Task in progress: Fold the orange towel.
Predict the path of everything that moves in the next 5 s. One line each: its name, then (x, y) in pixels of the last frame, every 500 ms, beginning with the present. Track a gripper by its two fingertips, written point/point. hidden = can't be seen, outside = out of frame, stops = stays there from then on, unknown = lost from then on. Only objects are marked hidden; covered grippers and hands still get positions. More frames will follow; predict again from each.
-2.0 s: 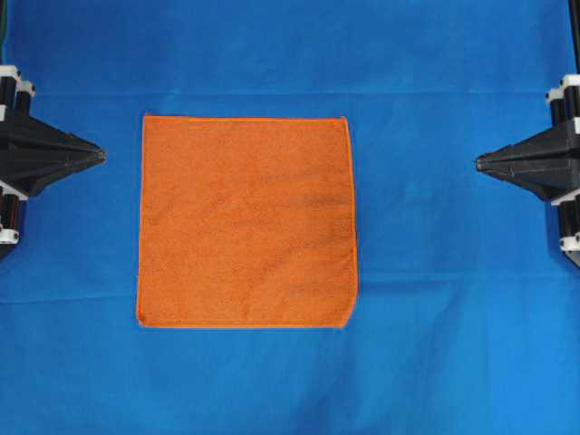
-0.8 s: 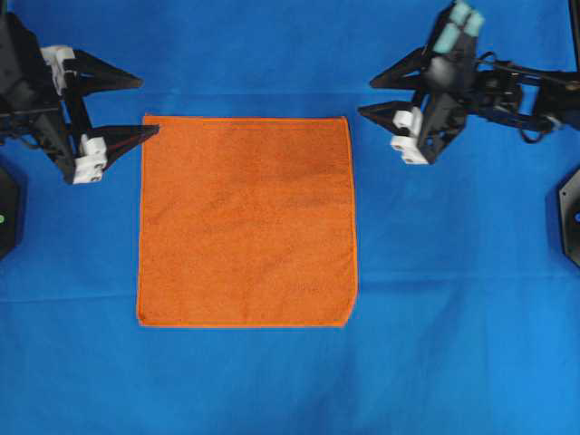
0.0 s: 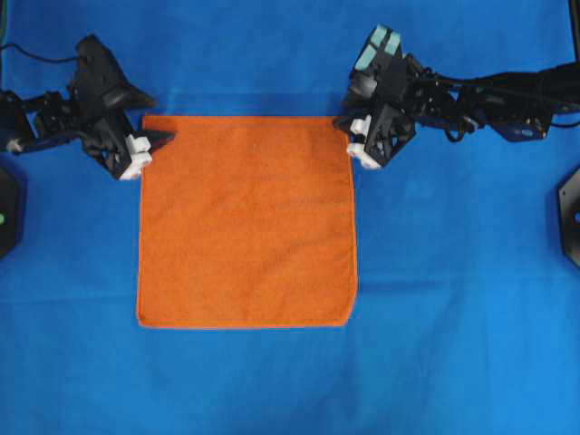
orange towel: (246, 222) (246, 220) (248, 217) (250, 228) (247, 252) (245, 268) (244, 272) stops
robot's left gripper: (157, 104)/(175, 139) (170, 125)/(171, 128) (173, 116)/(174, 119) (170, 145)/(171, 148) (156, 235)/(156, 239) (155, 309)/(155, 313) (160, 323)/(159, 327) (163, 298)/(152, 345) (159, 233)/(156, 277) (158, 220)/(159, 261) (156, 230)/(157, 252)
robot's right gripper: (332, 132)/(348, 98) (337, 122)/(343, 109) (338, 115)/(345, 102) (335, 136)/(340, 122) (343, 226)/(346, 210) (348, 290)/(348, 272) (348, 304)/(349, 287) (347, 324)/(348, 271) (338, 255)/(344, 203) (340, 251)/(350, 203) (338, 247)/(346, 206)

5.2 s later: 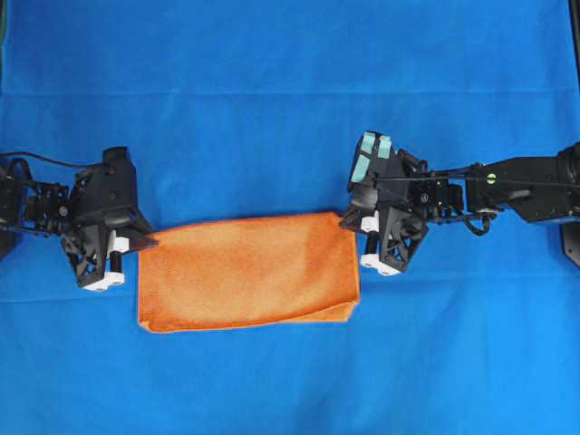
orange towel: (248, 274) (248, 273) (247, 242) (252, 220) (276, 197) (304, 173) (331, 166) (358, 170) (364, 178) (337, 188) (329, 189)
robot's left gripper: (155, 236)/(155, 245) (155, 237)/(155, 241) (145, 226)/(145, 231) (147, 221)/(147, 226) (217, 243)/(216, 248) (303, 263)/(302, 268) (344, 269)/(342, 274) (414, 281)/(412, 286) (369, 276)/(368, 282) (309, 283)/(308, 288) (308, 278)/(306, 296)
robot's right gripper: (339, 232)/(343, 216) (341, 232)/(345, 216) (350, 217)/(353, 199) (351, 211)/(354, 192) (357, 101)/(365, 84) (324, 46)/(332, 29) (319, 43)/(328, 25) (379, 52)/(388, 35) (360, 62)/(368, 45) (308, 76)/(315, 59) (304, 78)/(312, 55)

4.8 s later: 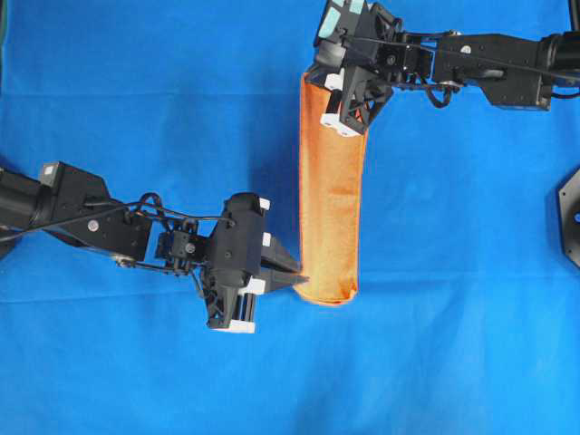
orange towel: (331, 189) (324, 188) (309, 198) (305, 201) (305, 201) (305, 201) (305, 201) (305, 199) (304, 196) (306, 192) (309, 181)
robot's left gripper: (308, 283)/(307, 288) (308, 269)/(300, 316) (251, 252)/(241, 302) (204, 203)/(195, 257) (183, 180)/(177, 233) (206, 148)/(207, 198) (241, 80)/(257, 129) (253, 78)/(273, 118) (270, 100)/(272, 104) (270, 102)/(272, 106) (271, 80)/(273, 83)
robot's right gripper: (307, 76)/(313, 59) (299, 90)/(316, 40) (323, 95)/(340, 42) (384, 160)/(396, 102) (405, 196)/(409, 137) (392, 155)/(405, 101) (346, 112)/(368, 69) (341, 124)/(364, 87) (349, 121)/(357, 108) (348, 119)/(356, 106) (351, 91)/(360, 78)

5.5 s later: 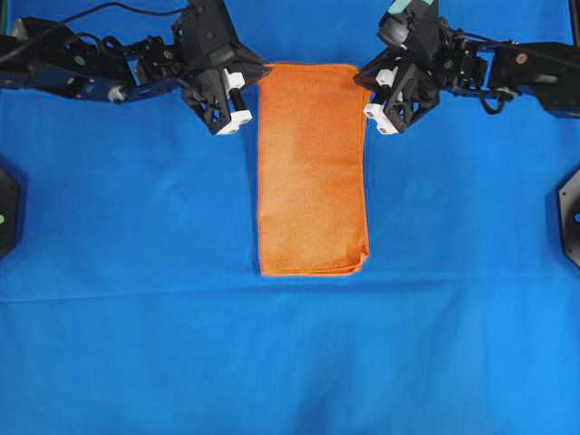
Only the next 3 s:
orange towel: (312, 169) (313, 199) (313, 224) (313, 225) (316, 226) stops
robot's left gripper: (272, 67)/(273, 71) (271, 167)/(271, 172) (262, 242)/(262, 247) (260, 252)/(260, 257) (261, 241)/(259, 273) (239, 225)/(234, 262) (161, 200)/(153, 241)
robot's right gripper: (352, 85)/(361, 72) (359, 168)/(365, 152) (368, 233)/(372, 216) (363, 248)/(366, 232) (355, 272)/(365, 221) (357, 247)/(365, 188) (444, 209)/(448, 143)

